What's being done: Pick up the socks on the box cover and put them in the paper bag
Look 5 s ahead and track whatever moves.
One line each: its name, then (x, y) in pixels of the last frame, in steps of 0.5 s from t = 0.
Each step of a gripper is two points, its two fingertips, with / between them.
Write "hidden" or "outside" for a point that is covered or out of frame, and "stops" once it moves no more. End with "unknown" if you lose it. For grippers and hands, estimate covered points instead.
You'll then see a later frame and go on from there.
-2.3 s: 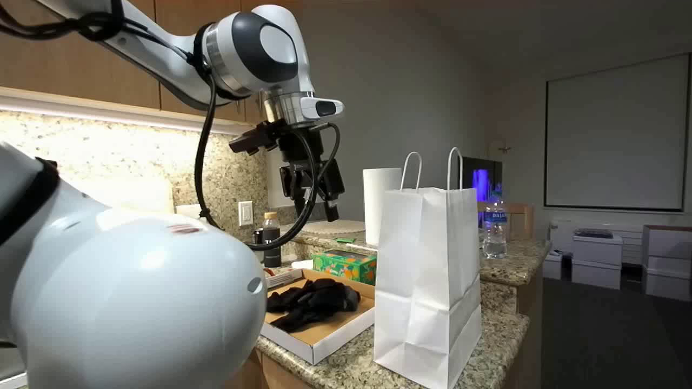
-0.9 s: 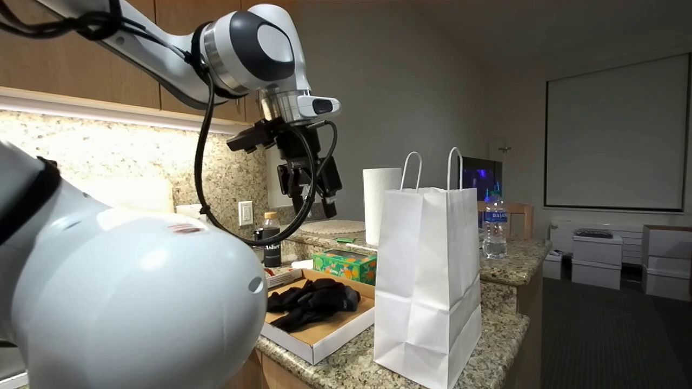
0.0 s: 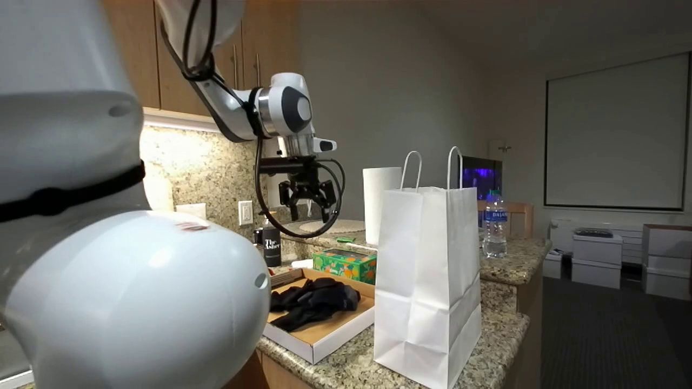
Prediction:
bundle of dark socks: (317, 299) (317, 299) (317, 299) (317, 301) (316, 302) (311, 300) (301, 273) (298, 219) (322, 151) (366, 124) (413, 103)
gripper: (325, 223)/(297, 221) (342, 254)/(321, 252) (323, 288)/(307, 281) (326, 304)/(313, 295) (320, 303)/(312, 298) (313, 299)/(309, 296) (302, 271)/(297, 269) (299, 212)/(294, 211) (321, 145)/(315, 145) (374, 90)/(367, 92) (416, 80)/(409, 82)

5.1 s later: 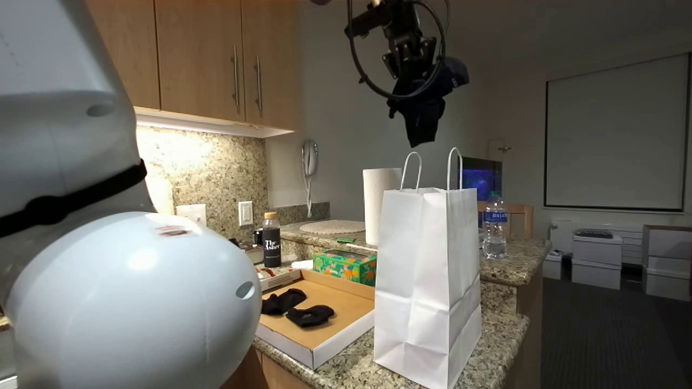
bundle of dark socks: (426, 97) (444, 135) (437, 149) (434, 156) (454, 161) (459, 158) (460, 160) (464, 169) (468, 180) stops
gripper: (423, 90)/(416, 91) (444, 129)/(436, 128) (437, 141)/(429, 139) (429, 153)/(422, 151) (454, 164)/(447, 163) (460, 165)/(454, 166) (460, 165)/(453, 168) (460, 160)/(441, 168) (460, 145)/(436, 156) (458, 123)/(431, 132) (452, 111)/(422, 110)

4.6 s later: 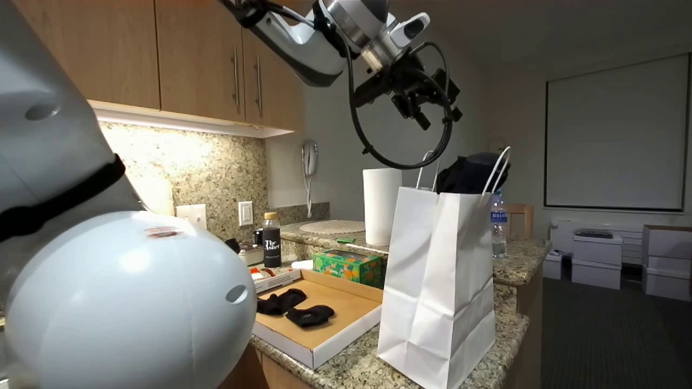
gripper: (458, 119)/(430, 127) (451, 112)/(421, 109) (468, 135)/(441, 128) (482, 158)/(457, 150) (480, 170)/(456, 161) (461, 162)/(435, 153) (452, 173)/(424, 163) (442, 150)/(412, 142) (396, 116)/(364, 114) (344, 129)/(313, 130) (332, 180)/(303, 180)

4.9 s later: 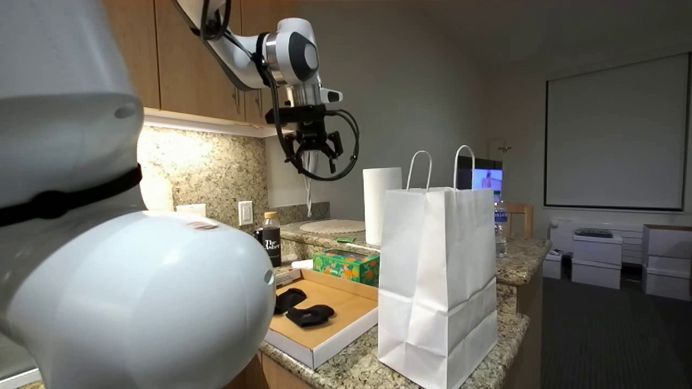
black sock: (309, 314) (309, 314) (309, 314) (309, 315) (310, 316) (311, 316) (313, 314) (313, 296) (321, 251) (345, 194) (370, 136)
gripper: (332, 172)/(303, 173) (328, 225)/(305, 220) (324, 262)/(308, 253) (329, 283)/(315, 275) (328, 307)/(314, 296) (328, 325)/(314, 312) (327, 322)/(319, 315) (324, 306)/(322, 305) (321, 251)/(319, 250) (332, 185)/(330, 185) (373, 128)/(371, 128)

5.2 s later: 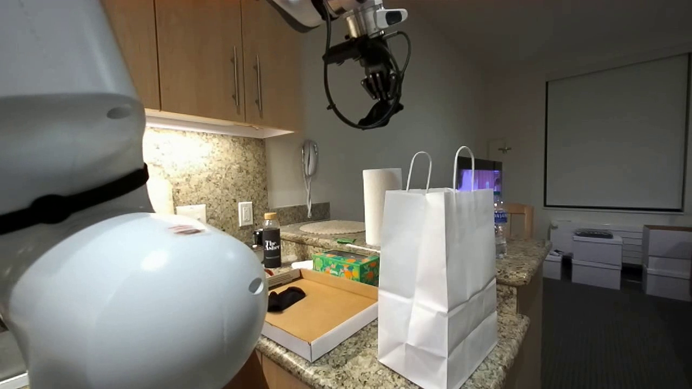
black sock: (379, 113) (415, 111) (433, 123) (448, 139) hidden hidden hidden hidden hidden hidden hidden
gripper: (392, 114)/(390, 114) (432, 106)/(429, 106) (446, 118)/(443, 118) (463, 137)/(461, 137) (463, 160)/(459, 159) (466, 145)/(448, 144) (428, 114)/(403, 116) (363, 157)/(341, 156) (329, 219)/(307, 217) (305, 257)/(283, 255) (294, 279)/(271, 276)

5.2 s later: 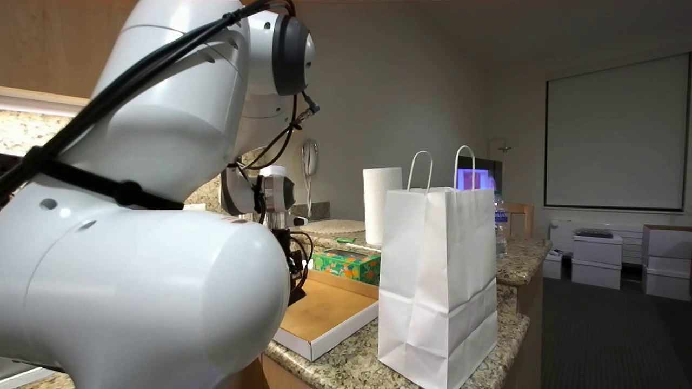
black sock: (278, 299) (279, 299) (279, 299) (280, 298) (286, 292) (295, 275) (316, 235) (348, 182) (377, 136) (400, 118) (422, 118)
gripper: (292, 286)/(268, 284) (287, 296)/(262, 292) (285, 304)/(263, 301) (278, 304)/(268, 302) (280, 303)/(279, 303) (292, 277)/(290, 277) (316, 231)/(314, 231) (351, 173)/(349, 173) (379, 126)/(377, 127) (399, 106)/(396, 107) (425, 110)/(422, 110)

